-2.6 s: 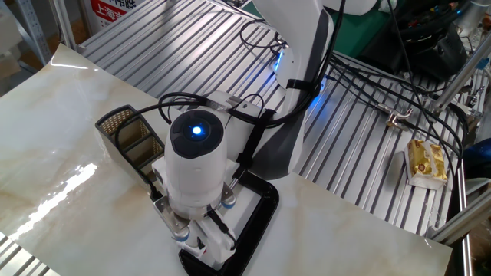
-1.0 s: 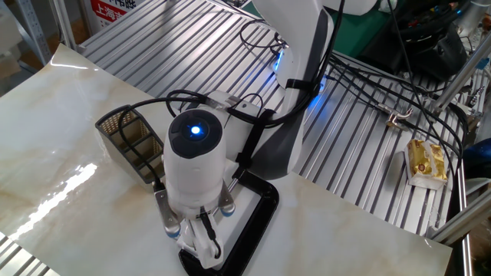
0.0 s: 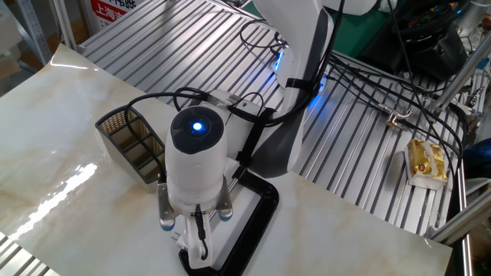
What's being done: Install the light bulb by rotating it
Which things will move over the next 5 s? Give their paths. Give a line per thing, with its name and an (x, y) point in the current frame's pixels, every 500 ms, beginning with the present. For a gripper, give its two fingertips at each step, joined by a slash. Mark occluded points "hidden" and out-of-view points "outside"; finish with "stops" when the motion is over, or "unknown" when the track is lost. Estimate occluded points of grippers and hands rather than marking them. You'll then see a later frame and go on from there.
gripper: (192, 225)/(196, 245) (193, 225)/(194, 245) (192, 225)/(192, 245) (192, 224)/(189, 245) (193, 225)/(186, 245) (193, 225)/(186, 244) (192, 225)/(185, 244) (193, 226)/(187, 246) (194, 227)/(187, 246) (194, 227)/(187, 246) (199, 220)/(188, 257)

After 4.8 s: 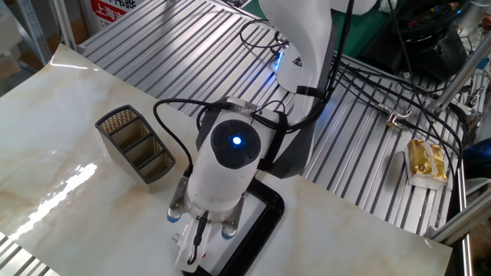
gripper: (198, 221)/(187, 254) (201, 219)/(192, 259) (199, 216)/(198, 257) (193, 209)/(201, 248) (180, 199)/(195, 235) (167, 192)/(188, 224) (157, 195)/(185, 223) (166, 216)/(200, 238) (171, 227)/(208, 245) (173, 225)/(208, 243) (176, 224)/(210, 242)

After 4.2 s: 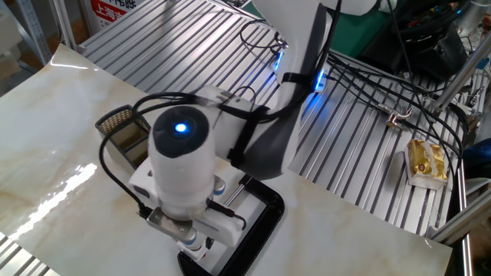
white light bulb: (192, 235) (191, 235) (191, 235) (191, 235) (190, 235) (190, 235) (189, 235) (190, 235) (208, 242) (210, 245) (207, 247)
white plug-in bulb socket: (193, 247) (193, 247) (193, 247) (193, 247) (193, 247) (193, 247) (193, 247) (193, 247) (203, 258) stops
gripper: (172, 226)/(208, 244) (175, 226)/(209, 243) (177, 224)/(211, 241) (173, 223)/(208, 240) (174, 223)/(208, 240) (174, 223)/(208, 240) (174, 223)/(208, 240) (183, 227)/(201, 236) (203, 232)/(220, 244) (206, 231)/(222, 245) (202, 237)/(219, 251)

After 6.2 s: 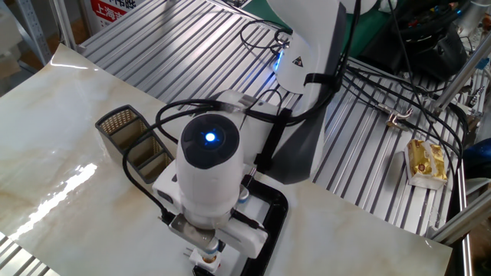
white light bulb: (207, 244) (209, 246) (209, 248) (209, 247) (208, 246) (209, 248) (208, 250) (208, 253) stops
gripper: (200, 235)/(219, 246) (201, 238)/(220, 249) (202, 237)/(220, 248) (202, 237)/(220, 249) (202, 238)/(220, 249) (202, 237)/(219, 249) (200, 241)/(218, 253) (201, 243)/(218, 255) (202, 242)/(219, 255) (200, 245)/(217, 258) (199, 245)/(217, 258)

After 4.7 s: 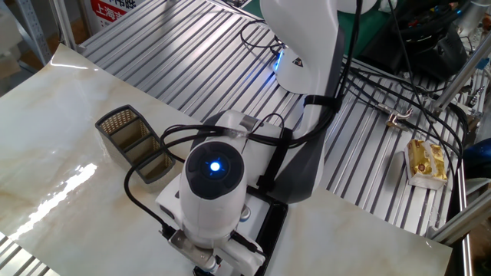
gripper: (199, 245)/(217, 258) (201, 244)/(218, 257) (202, 243)/(218, 256) (202, 242)/(219, 256) (203, 241)/(219, 256) (204, 240)/(218, 255) stops

